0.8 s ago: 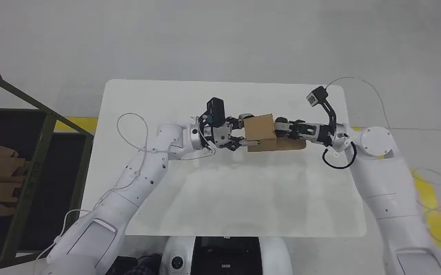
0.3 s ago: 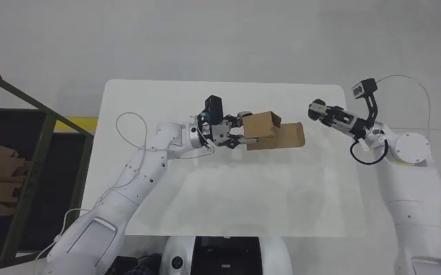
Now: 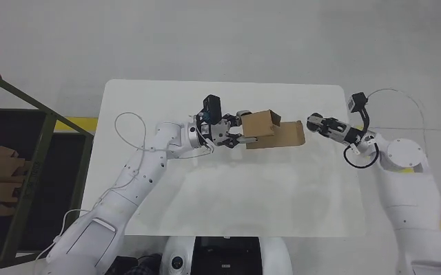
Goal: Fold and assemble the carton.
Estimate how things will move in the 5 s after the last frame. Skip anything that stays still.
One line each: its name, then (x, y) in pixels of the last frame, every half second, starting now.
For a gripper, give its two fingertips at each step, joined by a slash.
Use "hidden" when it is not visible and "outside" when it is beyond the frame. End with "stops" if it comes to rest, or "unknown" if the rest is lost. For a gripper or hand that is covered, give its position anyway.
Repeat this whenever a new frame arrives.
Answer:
brown cardboard carton: (268, 131) (267, 132) (263, 133) (262, 133) (262, 134) (262, 135) (262, 137) (262, 137) (260, 133) (257, 128) (258, 128)
robot's left gripper: (253, 115)/(257, 139) (253, 117)/(257, 140) (253, 119)/(258, 142) (253, 120)/(257, 143) (253, 121)/(257, 143) (254, 121)/(258, 145) (256, 124)/(259, 147) (257, 125)/(261, 148) (253, 121)/(258, 143) (249, 115)/(255, 137) (251, 117)/(257, 139)
robot's right gripper: (307, 118)/(307, 118) (290, 126)/(290, 126) (281, 131)/(281, 131) (281, 131)/(280, 132) (279, 131)/(278, 133) (277, 130)/(277, 131) (276, 130)/(276, 131) (270, 132)/(270, 132) (276, 129)/(275, 131) (274, 134)/(274, 134) (273, 132)/(273, 132)

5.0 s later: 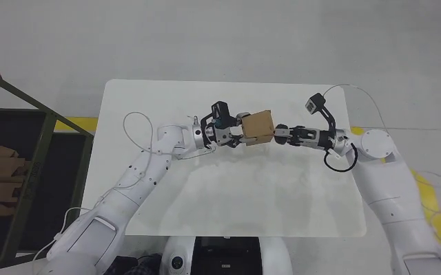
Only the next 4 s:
brown cardboard carton: (258, 128) (258, 129) (259, 131) (258, 132) (250, 133) (247, 137) stops
robot's left gripper: (251, 117)/(257, 139) (251, 118)/(257, 140) (253, 119)/(258, 141) (253, 120)/(258, 142) (244, 122)/(251, 143) (238, 118)/(249, 153) (220, 91)/(238, 125) (171, 79)/(198, 95) (144, 81)/(172, 87)
robot's right gripper: (273, 132)/(273, 132) (274, 132)/(273, 133) (275, 125)/(275, 125) (273, 126)/(272, 127) (282, 127)/(281, 129) (279, 130)/(278, 133) (294, 107)/(290, 111) (326, 84)/(325, 86) (320, 93)/(345, 83)

